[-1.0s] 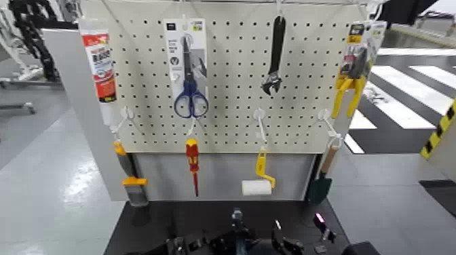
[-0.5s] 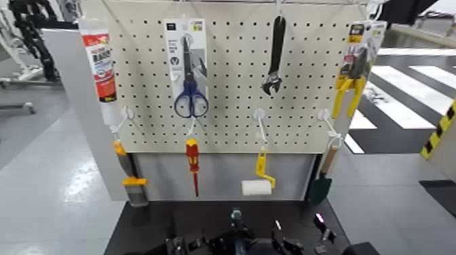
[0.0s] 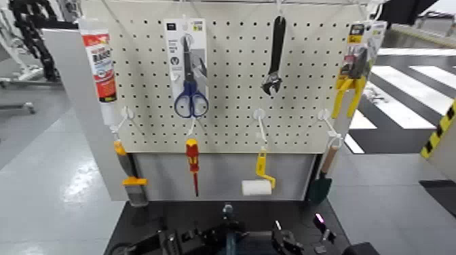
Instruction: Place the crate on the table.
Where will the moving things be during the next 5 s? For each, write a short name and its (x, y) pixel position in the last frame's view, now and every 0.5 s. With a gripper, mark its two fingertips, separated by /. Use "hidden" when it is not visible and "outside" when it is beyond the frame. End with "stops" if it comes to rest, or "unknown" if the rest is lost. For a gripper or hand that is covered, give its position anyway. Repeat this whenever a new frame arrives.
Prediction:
dark blue crate with handle: (231, 251) (224, 247) (217, 242) (213, 240) (218, 238) stops
left gripper: (237, 224)/(244, 234) (230, 214)/(236, 225) (222, 204)/(228, 217) (219, 197)/(226, 209) (224, 194)/(231, 204) (227, 192)/(232, 204) (231, 190)/(230, 206) (232, 187)/(223, 213) (224, 188)/(204, 223) (211, 190)/(180, 228) (188, 191)/(153, 204)

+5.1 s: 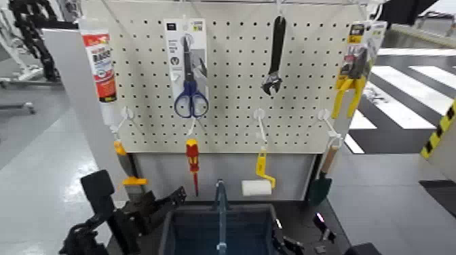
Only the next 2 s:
left gripper: (183, 191)/(147, 197) (167, 207)/(129, 204) (158, 219)/(114, 216) (154, 229)/(108, 228) (154, 231)/(106, 231)

